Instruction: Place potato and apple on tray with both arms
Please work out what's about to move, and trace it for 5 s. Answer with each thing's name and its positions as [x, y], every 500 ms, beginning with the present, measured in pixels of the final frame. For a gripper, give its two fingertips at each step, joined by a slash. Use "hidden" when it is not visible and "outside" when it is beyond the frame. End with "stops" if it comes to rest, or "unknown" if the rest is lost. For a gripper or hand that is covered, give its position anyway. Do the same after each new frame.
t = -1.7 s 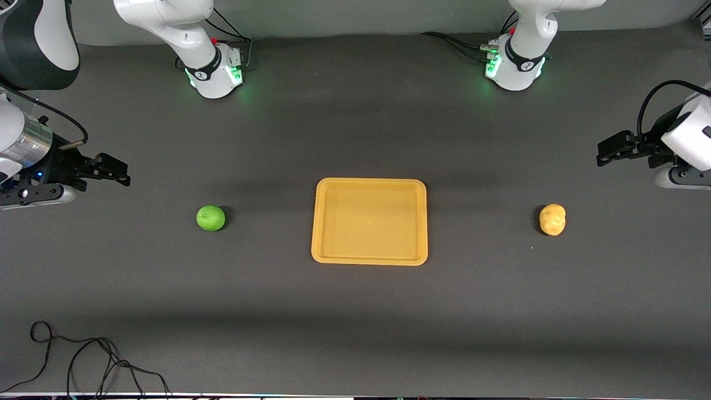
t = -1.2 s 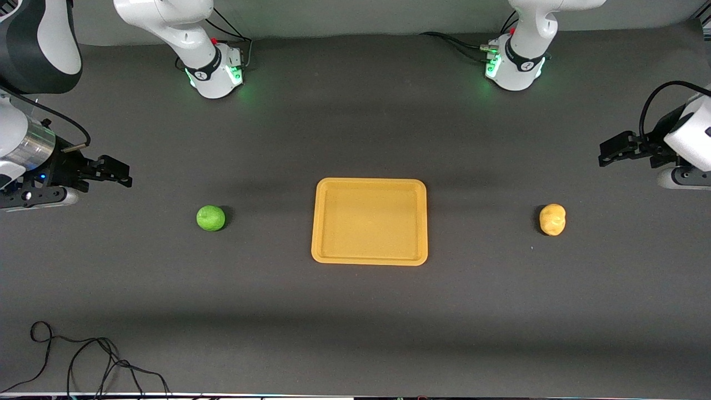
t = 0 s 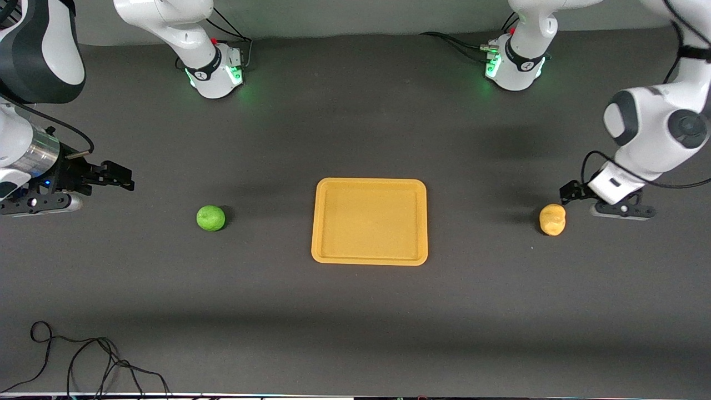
yellow potato: [552, 219] [552, 222] [553, 223] [573, 222] hidden hidden hidden hidden hidden [402, 217] [402, 217]
robot's left gripper: [565, 202]/[598, 204] [540, 219]/[570, 223] [541, 220]/[564, 222] [558, 218]/[582, 220] [523, 210]/[550, 210] [404, 211]/[428, 211] [392, 217]/[414, 217] [391, 218]/[412, 218] [388, 218]/[417, 218] [390, 217]/[420, 218] [455, 214]/[492, 214]
robot's right gripper: [93, 191]/[132, 187] [95, 193]/[134, 189] [97, 194]/[135, 190] [97, 194]/[135, 190] [98, 194]/[136, 190] [98, 194]/[136, 190] [99, 197]/[137, 193] [112, 204]/[149, 199] [126, 214]/[162, 209] [164, 224]/[196, 219] [180, 226]/[210, 222]

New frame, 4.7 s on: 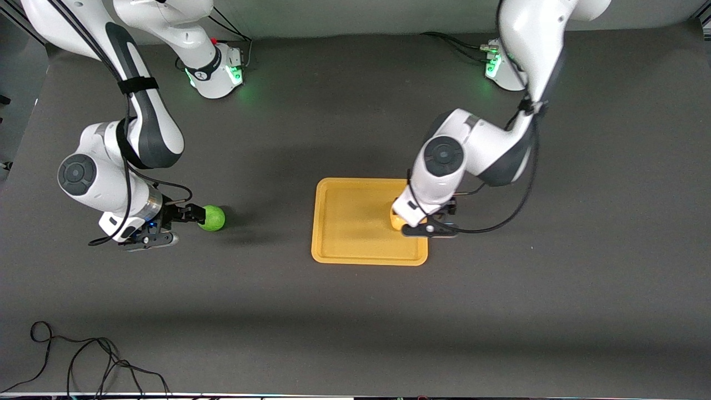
green apple: [211, 218] [211, 218] [211, 218] [211, 219] [204, 223] [254, 218] [334, 213] [349, 215] [352, 219] stops
robot's left gripper: [405, 215]/[438, 215] [500, 205]/[538, 207] [597, 178]/[640, 181] [588, 177]/[630, 181] [591, 177]/[634, 181] [599, 160]/[645, 163] [596, 152]/[642, 155] stops
robot's right gripper: [171, 226]/[202, 221] [187, 225]/[216, 221] [196, 221]/[224, 218] [201, 222]/[224, 219] [195, 227]/[219, 223] [235, 219]/[263, 218] [324, 207]/[350, 212] [343, 216]/[367, 220] [342, 219]/[367, 224] stops

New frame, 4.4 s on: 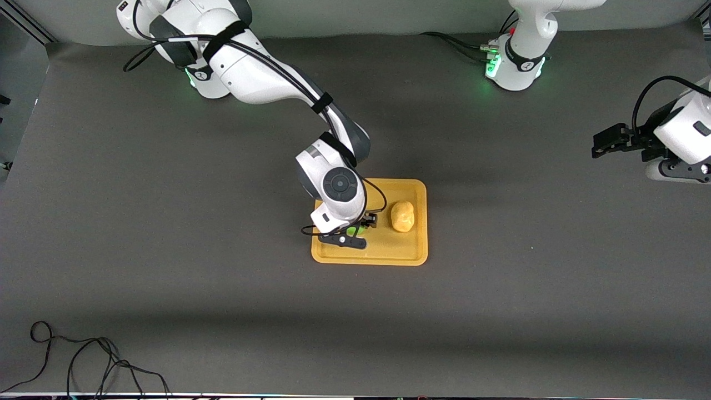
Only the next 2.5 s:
robot's right gripper: [339, 221]/[365, 225] [340, 222]/[366, 226] [340, 223]/[369, 228] [309, 231]/[342, 237] [205, 222]/[242, 228] [111, 197]/[150, 199]

